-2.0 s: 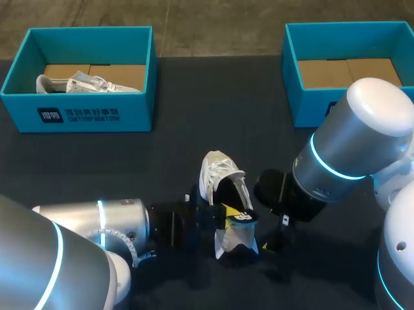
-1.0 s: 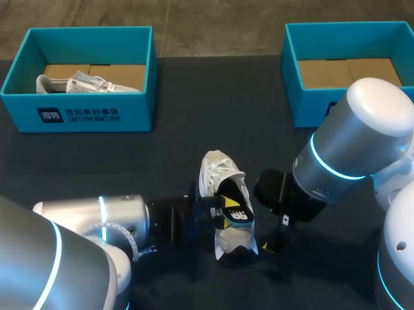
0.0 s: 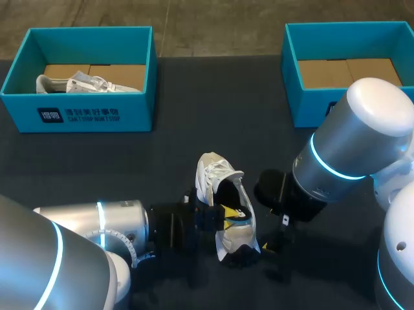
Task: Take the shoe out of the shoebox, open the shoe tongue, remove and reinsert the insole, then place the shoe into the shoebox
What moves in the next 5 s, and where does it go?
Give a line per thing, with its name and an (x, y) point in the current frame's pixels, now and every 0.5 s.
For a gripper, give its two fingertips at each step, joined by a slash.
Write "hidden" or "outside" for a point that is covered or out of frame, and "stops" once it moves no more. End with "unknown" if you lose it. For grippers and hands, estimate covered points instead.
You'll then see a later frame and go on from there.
robot's left gripper: (237, 215)/(237, 217) (236, 212)/(236, 214) (239, 210)/(238, 220) (234, 214)/(233, 216) (238, 209)/(236, 222) (231, 212)/(229, 226) (223, 212)/(219, 226) (215, 205)/(212, 212) (213, 207)/(213, 208) (214, 206)/(214, 207) (217, 205)/(216, 205)
robot's right gripper: (268, 249)/(275, 216) (268, 249)/(275, 216) (268, 249)/(275, 216) (268, 249)/(275, 216) (268, 249)/(275, 216) (268, 249)/(275, 216) (268, 249)/(275, 216) (267, 247)/(274, 215) (288, 237)/(289, 205) (310, 230)/(306, 197) (331, 224)/(324, 192)

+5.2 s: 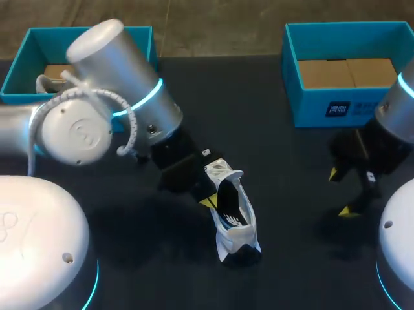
robot's left gripper: (215, 205)/(214, 205) (220, 208)/(220, 209) (219, 212)/(218, 212) (220, 221)/(219, 221) (223, 224)/(223, 224) (227, 229)/(226, 229) (228, 226)/(228, 226) (226, 235)/(226, 235) (230, 237)/(230, 237) (237, 238)/(236, 238) (238, 236)/(237, 236)
robot's right gripper: (343, 215)/(334, 184) (355, 211)/(347, 180) stops

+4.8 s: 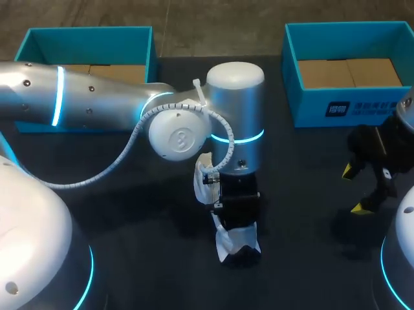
robot's left gripper: (238, 239)/(237, 239) (237, 231)/(236, 231) (229, 235)/(228, 235) (233, 230)/(233, 230) (235, 218)/(234, 218) (238, 211)/(223, 215) (246, 208)/(214, 217) (243, 201)/(210, 212) (240, 189)/(208, 201) (236, 173)/(205, 186) (226, 165)/(208, 173)

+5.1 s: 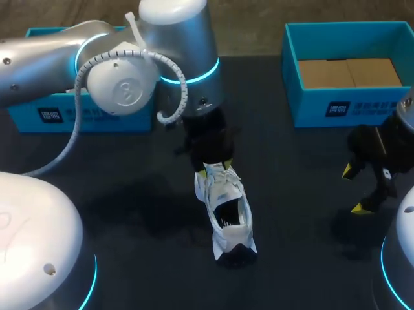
robot's left gripper: (223, 168)/(207, 175) (225, 188)/(211, 193) (235, 193)/(222, 197) (233, 200)/(220, 204) (234, 182)/(211, 194) (235, 179)/(201, 195) (232, 189)/(207, 214) (227, 194)/(220, 224) (227, 209)/(230, 241) (227, 220)/(233, 251) (232, 228)/(239, 259)

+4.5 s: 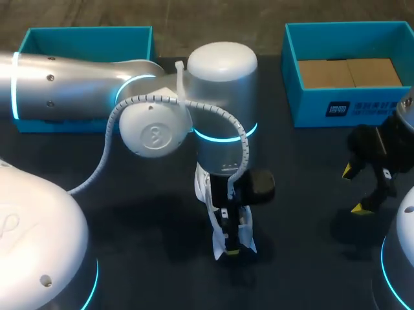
white sneaker: (224, 208) (224, 208) (224, 208) (225, 207) (224, 196) (220, 173) (213, 135) (202, 98) (189, 81) (161, 57) (123, 25)
robot's left gripper: (227, 220)/(233, 251) (232, 228)/(239, 259) (234, 236)/(242, 267) (234, 245)/(238, 260) (237, 247)/(238, 253) (228, 219)/(229, 225) (215, 179)/(215, 184) (200, 135)/(200, 140) (199, 131)/(199, 136) (165, 88)/(165, 93) (120, 57)/(119, 61)

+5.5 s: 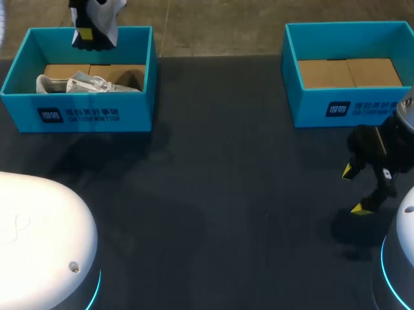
white sneaker: (100, 8) (98, 6) (81, 3) (70, 2) (73, 5) (78, 11) (74, 18) (66, 24) (65, 26) (62, 29) (61, 30)
robot's left gripper: (89, 34)/(88, 38) (87, 32)/(86, 36) (56, 17)/(55, 20) (51, 17)/(48, 20) (37, 20)/(32, 22) (35, 18)/(29, 20) (23, 26)/(17, 26) (16, 27)/(10, 26) (15, 32)/(8, 31) (15, 38)/(9, 37) (13, 28)/(7, 27)

